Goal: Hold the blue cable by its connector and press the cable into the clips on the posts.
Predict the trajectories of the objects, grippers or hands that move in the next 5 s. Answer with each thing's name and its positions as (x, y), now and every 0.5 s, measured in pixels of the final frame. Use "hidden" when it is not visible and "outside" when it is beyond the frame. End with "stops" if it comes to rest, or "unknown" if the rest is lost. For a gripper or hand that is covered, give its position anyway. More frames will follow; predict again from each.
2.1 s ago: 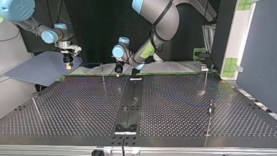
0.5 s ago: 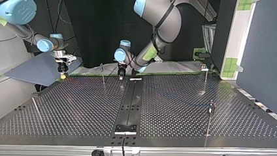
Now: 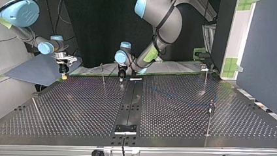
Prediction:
blue cable: (157, 90) (157, 89) (157, 88) (157, 87) (157, 86) (157, 86) (157, 86) (157, 86) (157, 86) (158, 86) (160, 84)
robot's left gripper: (122, 81) (121, 77) (117, 71) (113, 64) (109, 65) (105, 61) (105, 61) (105, 61) (106, 60) (105, 61) (112, 64)
robot's right gripper: (66, 77) (67, 77) (67, 77) (69, 76) (70, 76) (70, 76) (71, 76) (72, 76) stops

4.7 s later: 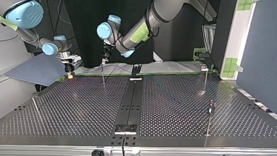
robot's left gripper: (106, 62) (116, 63) (117, 59) (119, 57) (124, 53) (130, 48) (135, 44) (139, 36) (143, 32) stops
robot's right gripper: (72, 75) (74, 75) (75, 75) (76, 76) (77, 76) (77, 76) (73, 79) (69, 79) (65, 78) (64, 80) (64, 80)

